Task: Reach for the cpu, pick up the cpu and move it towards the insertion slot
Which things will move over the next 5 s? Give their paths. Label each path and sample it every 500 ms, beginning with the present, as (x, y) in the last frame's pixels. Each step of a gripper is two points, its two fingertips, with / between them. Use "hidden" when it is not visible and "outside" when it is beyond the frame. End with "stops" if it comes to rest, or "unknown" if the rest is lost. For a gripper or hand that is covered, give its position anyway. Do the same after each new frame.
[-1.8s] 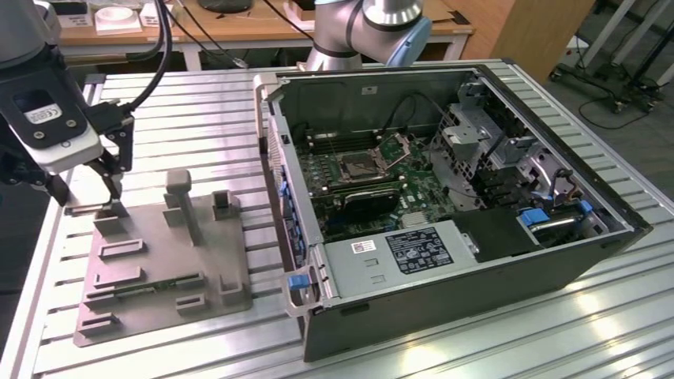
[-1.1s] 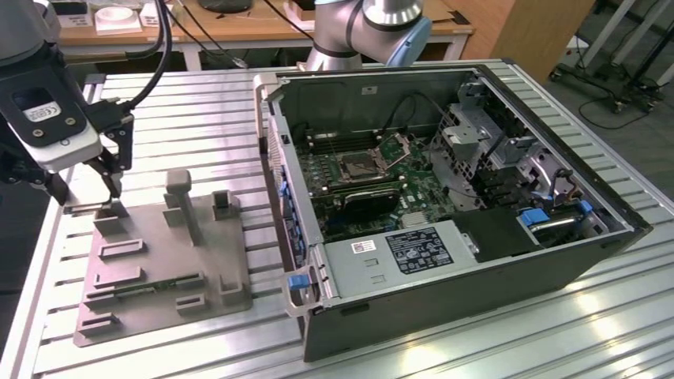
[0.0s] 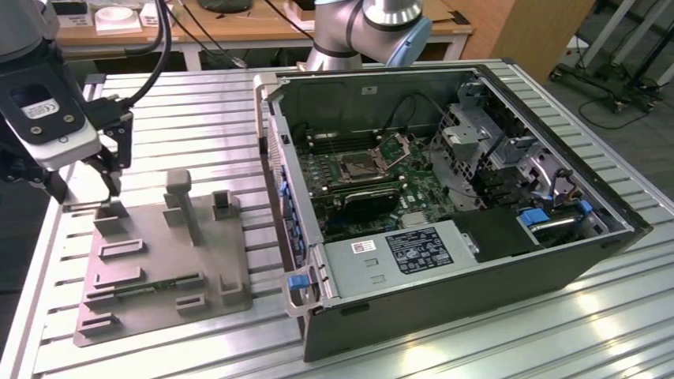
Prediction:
square silver CPU: (87, 191) (85, 188) (84, 185) (82, 182) (80, 179) (77, 174) (74, 171) (71, 167) stops
gripper: (116, 188)/(70, 193) (115, 186)/(69, 191) (113, 183)/(67, 188) (112, 180)/(65, 186) (109, 176)/(62, 181) (107, 171)/(59, 177) (105, 168)/(56, 173) (103, 164)/(54, 169) stops

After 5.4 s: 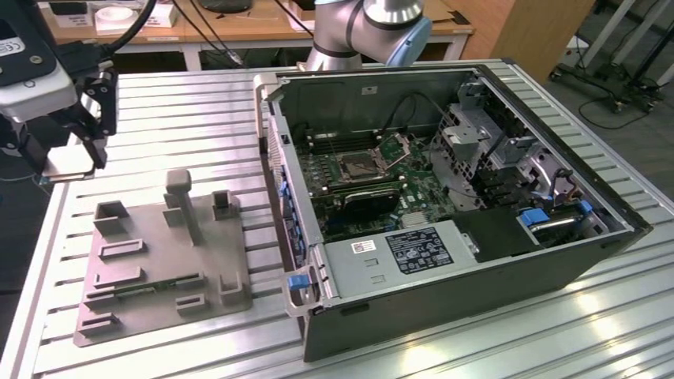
square silver CPU: (69, 162) (77, 161) (84, 161) (91, 160) (98, 159) (105, 158) (107, 158) stops
gripper: (102, 159)/(52, 164) (108, 159)/(58, 164) (115, 158)/(66, 163) (123, 157)/(74, 162) (130, 157)/(81, 162) (136, 156)/(89, 161) (138, 156)/(91, 161) stops

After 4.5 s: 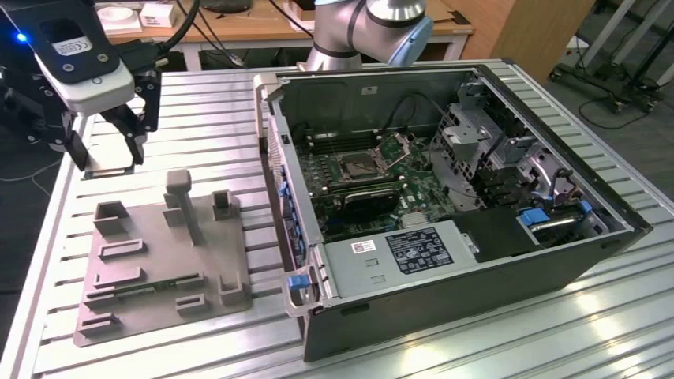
square silver CPU: (108, 158) (111, 158) (113, 158) (114, 158) (115, 158) (115, 157) (113, 151) (112, 151) (114, 150) (116, 149) (119, 149)
gripper: (141, 156)/(93, 160) (142, 156)/(95, 160) (144, 155)/(97, 160) (146, 155)/(98, 160) (146, 155)/(99, 160) (146, 154)/(98, 159) (144, 149)/(96, 154) (144, 149)/(96, 153) (145, 148)/(97, 153) (149, 148)/(101, 153) (153, 148)/(105, 152)

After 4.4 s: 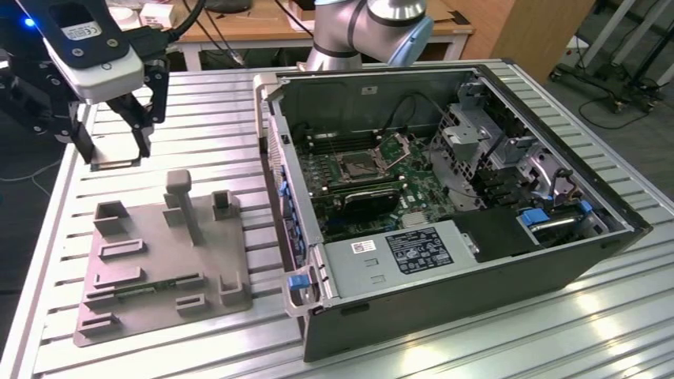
square silver CPU: (116, 149) (119, 149) (122, 149) (125, 149) (128, 149) (132, 148) (136, 148) (140, 148) (143, 147) (146, 146) (151, 146)
gripper: (148, 148)/(100, 153) (152, 148)/(105, 152) (154, 148)/(107, 152) (156, 147)/(109, 152) (159, 147)/(112, 152) (163, 147)/(116, 151) (166, 147)/(120, 151) (170, 146)/(124, 151) (173, 146)/(127, 150) (177, 146)/(131, 150) (181, 145)/(135, 149)

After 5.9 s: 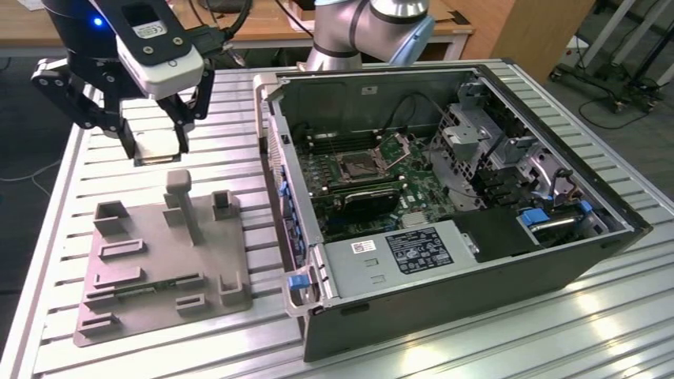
square silver CPU: (157, 145) (160, 145) (162, 145) (164, 145) (167, 145) (169, 144) (171, 144) (174, 144) (177, 143) stops
gripper: (186, 145)/(141, 149) (189, 145)/(144, 149) (191, 144)/(146, 148) (193, 144)/(148, 148) (195, 144)/(150, 148) (197, 144)/(153, 148) (199, 144)/(155, 148) (202, 143)/(158, 147) (205, 143)/(161, 147) stops

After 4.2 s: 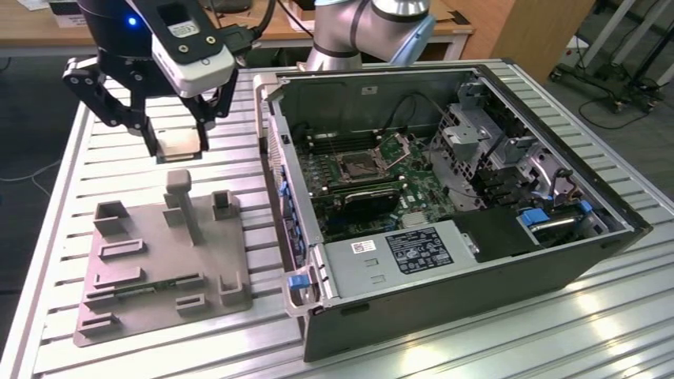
square silver CPU: (178, 143) (181, 143) (183, 143) (186, 142) (188, 142) (191, 142) (193, 142) (194, 141) (196, 141) stops
gripper: (206, 143)/(162, 147) (209, 143)/(165, 147) (211, 143)/(167, 147) (214, 142)/(171, 146) (216, 142)/(173, 146) (218, 142)/(175, 146) (220, 142)/(177, 146) (221, 142)/(178, 146) (224, 141)/(181, 145) stops

